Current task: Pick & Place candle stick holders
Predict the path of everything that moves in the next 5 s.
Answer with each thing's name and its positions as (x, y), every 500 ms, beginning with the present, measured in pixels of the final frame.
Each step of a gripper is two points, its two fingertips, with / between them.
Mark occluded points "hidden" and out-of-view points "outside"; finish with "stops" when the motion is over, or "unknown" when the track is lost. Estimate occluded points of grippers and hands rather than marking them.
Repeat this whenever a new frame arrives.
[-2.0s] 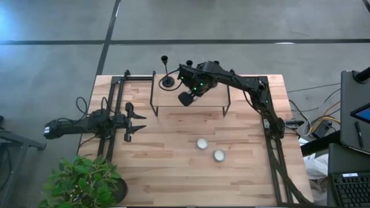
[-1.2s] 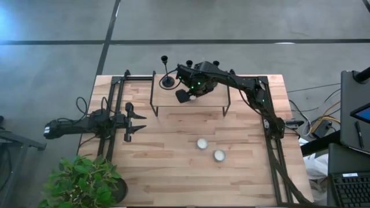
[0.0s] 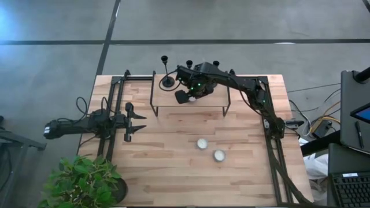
robot's right gripper: (186, 102)/(195, 99) (193, 101)/(202, 97) (191, 101)/(200, 96) (188, 103)/(196, 98) (186, 105)/(193, 98) (187, 105)/(192, 97) (189, 105)/(194, 96) (187, 103)/(193, 95) (186, 104)/(193, 95) (187, 102)/(195, 93) (189, 100)/(197, 90)

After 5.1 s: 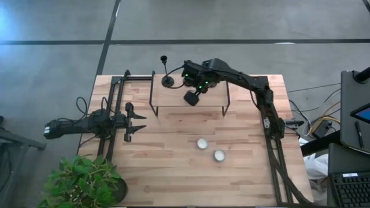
robot's right gripper: (192, 99)/(200, 90) (203, 103)/(210, 92) (219, 135)/(221, 121) (225, 151)/(226, 136) (211, 153)/(215, 141) (216, 156)/(219, 144) (218, 165)/(219, 152) (220, 164)/(221, 150) (221, 165)/(221, 150) (218, 163)/(219, 149) (218, 165)/(219, 151)

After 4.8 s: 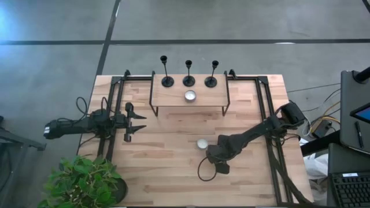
white tealight candle: hidden hidden hidden hidden (221, 129) (220, 115) (216, 99) (212, 96) stops
robot's right gripper: (218, 165)/(219, 151) (217, 164)/(219, 150) (218, 162)/(219, 152) (218, 162)/(220, 152) (217, 149)/(220, 139) (217, 121)/(222, 112) (213, 108)/(219, 101) (206, 104)/(212, 96) (206, 101)/(213, 94) stops

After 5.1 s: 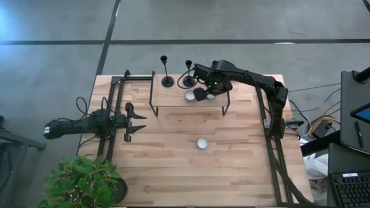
robot's right gripper: (205, 98)/(214, 95) (205, 100)/(215, 96) (205, 100)/(215, 96) (204, 100)/(215, 96) (204, 99)/(216, 94) (203, 91)/(215, 86) (221, 119)/(229, 107) (229, 143)/(234, 130) (219, 148)/(221, 143) (216, 147)/(216, 147) (212, 144)/(212, 144)

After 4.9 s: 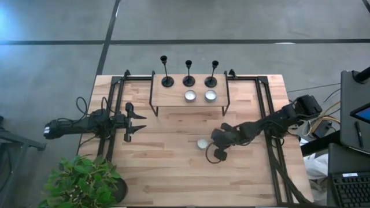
white tealight candle: (202, 143) (198, 142) (194, 140) (190, 138) stops
robot's right gripper: (213, 144)/(213, 144) (208, 146)/(208, 146) (192, 145)/(192, 145) (196, 147)/(196, 147) (212, 133)/(212, 133) (223, 125)/(223, 125) (227, 123)/(227, 123) (230, 117)/(230, 117) (234, 113)/(234, 113) stops

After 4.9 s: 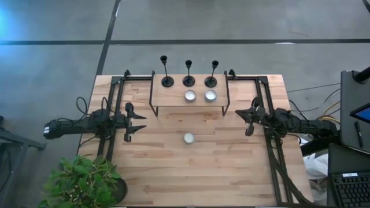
robot's left gripper: (147, 119)/(147, 126) (147, 119)/(147, 126) (147, 119)/(147, 126) (143, 113)/(142, 119) (133, 103)/(131, 111) (160, 102)/(160, 115) (176, 108)/(174, 122) (184, 115)/(181, 128) (194, 120)/(190, 133) (192, 126)/(188, 138) (193, 129)/(190, 141)

